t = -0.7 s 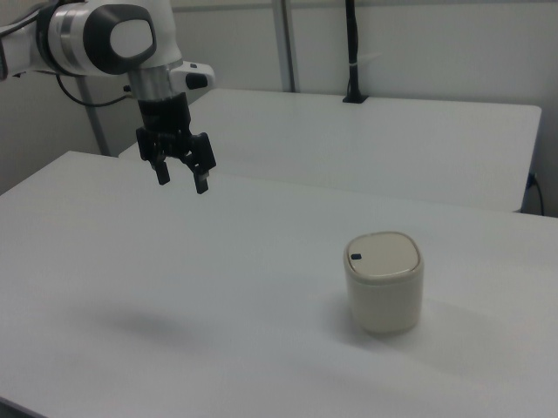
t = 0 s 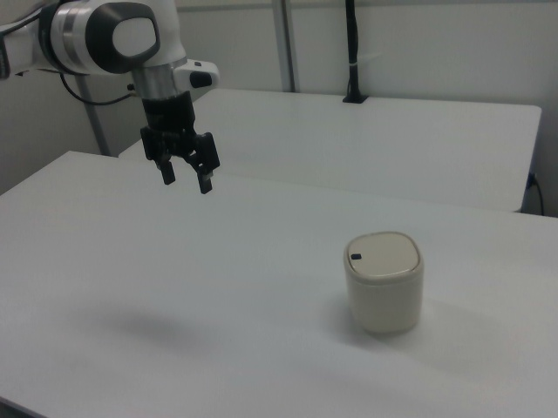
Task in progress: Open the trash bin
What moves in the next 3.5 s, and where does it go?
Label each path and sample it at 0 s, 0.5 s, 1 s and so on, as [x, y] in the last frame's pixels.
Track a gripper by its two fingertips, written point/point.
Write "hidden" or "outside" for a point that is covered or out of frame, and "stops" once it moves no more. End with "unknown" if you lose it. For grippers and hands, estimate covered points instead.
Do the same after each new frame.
gripper: [206, 192]/[172, 184] [228, 180]/[222, 178] [290, 187]/[290, 187] [363, 220]/[363, 220] [379, 252]/[379, 252] [378, 261]/[378, 261] [364, 241]/[364, 240] [236, 204]/[226, 200]

